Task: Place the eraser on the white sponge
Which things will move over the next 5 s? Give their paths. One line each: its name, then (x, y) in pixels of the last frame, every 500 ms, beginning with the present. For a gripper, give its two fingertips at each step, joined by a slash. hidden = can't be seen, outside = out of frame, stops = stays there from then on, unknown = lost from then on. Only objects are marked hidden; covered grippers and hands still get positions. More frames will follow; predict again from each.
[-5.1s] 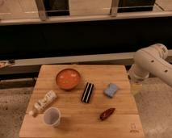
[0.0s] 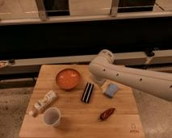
robot's right gripper: (103, 98)/(89, 84) (102, 99)/(87, 86) (100, 99)/(85, 88) (100, 100)/(85, 90) (98, 100)/(83, 92) (99, 100)/(83, 91) (99, 100)/(83, 92) (99, 100)/(83, 92) (99, 100)/(83, 92) (99, 100)/(83, 91) (98, 101)/(82, 94)

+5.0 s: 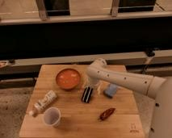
black striped eraser: (88, 93) (89, 92) (91, 92) (93, 92) (95, 92) (97, 92) (99, 92) (101, 91) (102, 91) (104, 91) (106, 91)
robot's right gripper: (98, 101)/(82, 94) (97, 101)/(81, 94) (95, 101)/(82, 95) (93, 100)/(84, 96) (92, 94)/(91, 94) (100, 93)/(99, 93) (103, 93)/(102, 93) (107, 93)/(106, 93) (108, 95)/(104, 93) (112, 97)/(101, 91) (116, 98)/(100, 90)

